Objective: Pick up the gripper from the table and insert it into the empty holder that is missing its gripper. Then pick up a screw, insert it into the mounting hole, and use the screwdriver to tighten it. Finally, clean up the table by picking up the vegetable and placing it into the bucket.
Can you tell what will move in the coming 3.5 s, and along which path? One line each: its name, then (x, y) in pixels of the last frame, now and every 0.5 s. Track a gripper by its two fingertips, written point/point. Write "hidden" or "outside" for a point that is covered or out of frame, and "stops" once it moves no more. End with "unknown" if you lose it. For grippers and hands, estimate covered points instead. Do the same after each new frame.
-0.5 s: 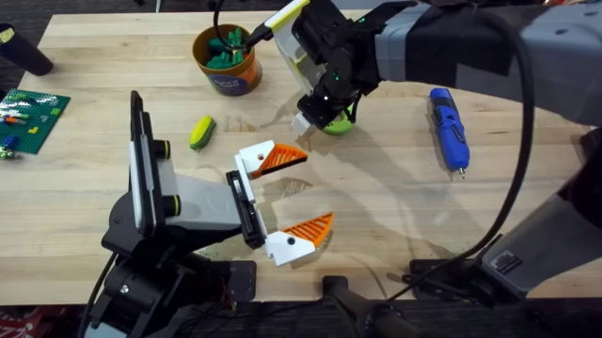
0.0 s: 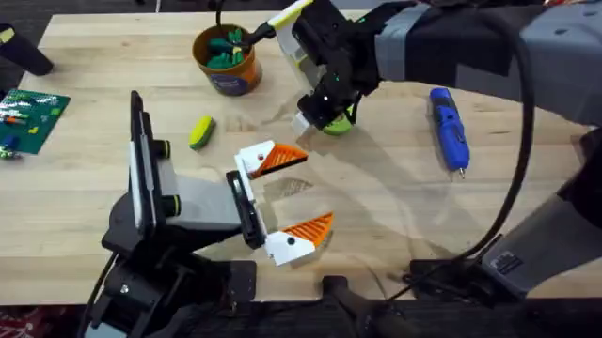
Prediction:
right gripper: (307, 129)/(346, 97) (310, 123)/(350, 92) (313, 117)/(353, 86) (315, 119)/(354, 89) (315, 120)/(354, 91) (313, 118)/(352, 90) (313, 116)/(350, 89) (326, 107)/(336, 100)

